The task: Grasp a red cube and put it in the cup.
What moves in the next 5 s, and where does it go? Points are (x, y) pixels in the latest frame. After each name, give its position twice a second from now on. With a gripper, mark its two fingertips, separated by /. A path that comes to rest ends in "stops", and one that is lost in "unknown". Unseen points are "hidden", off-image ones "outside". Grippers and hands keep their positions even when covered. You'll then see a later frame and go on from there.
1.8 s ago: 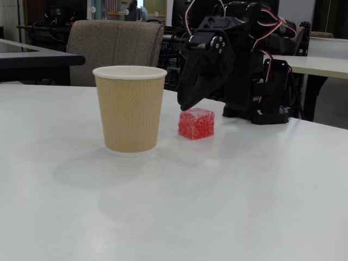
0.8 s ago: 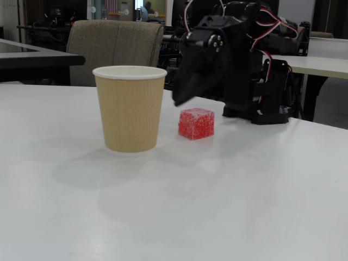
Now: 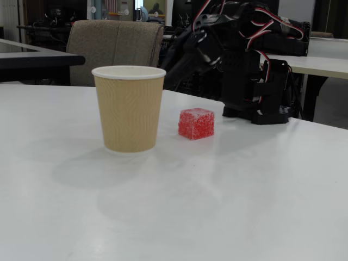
red cube: (196, 123) (196, 123) (196, 123) (202, 123) (212, 122) (220, 121) stops
black robot gripper: (162, 87)/(154, 78) (170, 94)/(148, 74) (177, 111)/(156, 96) (182, 117)/(159, 105) (189, 122)/(164, 111) (195, 122)/(170, 112) (194, 119)/(170, 109) (192, 119)/(164, 108) (195, 122)/(165, 112) (197, 118)/(170, 109) (190, 105)/(171, 98)

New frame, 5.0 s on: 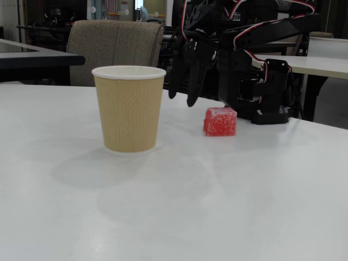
black robot gripper: (190, 105)/(171, 98) (197, 96)/(178, 91) (188, 90)/(167, 85) (178, 89)/(161, 84) (175, 93)/(162, 88) (178, 94)/(162, 89) (194, 102)/(166, 97) (228, 108)/(188, 104) (245, 112)/(202, 108) (249, 117)/(206, 112) (251, 120)/(209, 114)

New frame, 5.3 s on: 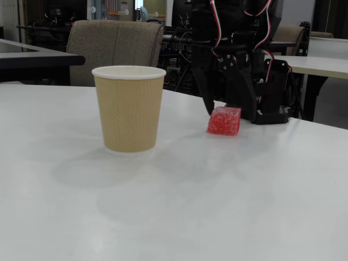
red cube: (225, 121) (225, 121) (224, 120) (210, 115) (183, 98) (169, 82) (164, 84) (164, 94) (151, 85) (167, 87) (168, 69)
tan paper cup: (129, 109) (129, 109) (129, 109) (129, 109) (129, 109) (125, 109) (120, 109) stops
black robot gripper: (253, 121)/(211, 115) (256, 116)/(214, 110) (248, 122)/(213, 115) (225, 119)/(201, 111) (197, 106)/(177, 96) (179, 90)/(161, 80) (174, 92)/(158, 82) (174, 101)/(158, 91) (157, 94)/(145, 84) (176, 95)/(162, 84) (178, 75)/(165, 66)

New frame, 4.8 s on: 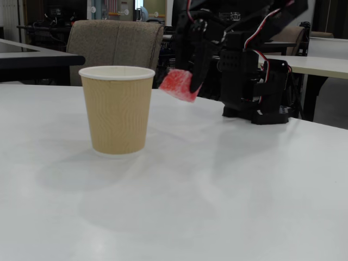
red cube: (181, 85) (149, 44) (131, 38) (125, 47) (123, 43) (119, 42) (117, 45) hidden hidden hidden hidden
black robot gripper: (192, 92)/(177, 83) (157, 49)/(146, 42) (138, 43)/(130, 35) (132, 52)/(124, 44) (129, 48)/(121, 41) (125, 46)/(117, 41) (124, 51)/(116, 46) (135, 41)/(114, 54) (137, 24)/(118, 45) (137, 16)/(127, 36) (167, 65)/(168, 70)

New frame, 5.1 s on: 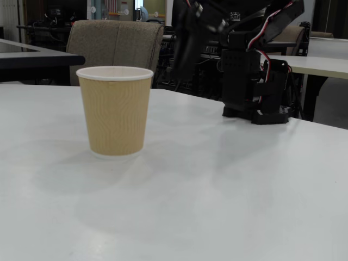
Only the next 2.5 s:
black robot gripper: (175, 75)/(177, 78) (182, 96)/(183, 100) (195, 115)/(197, 121) (187, 112)/(190, 119) (177, 102)/(181, 110) (176, 101)/(179, 108)

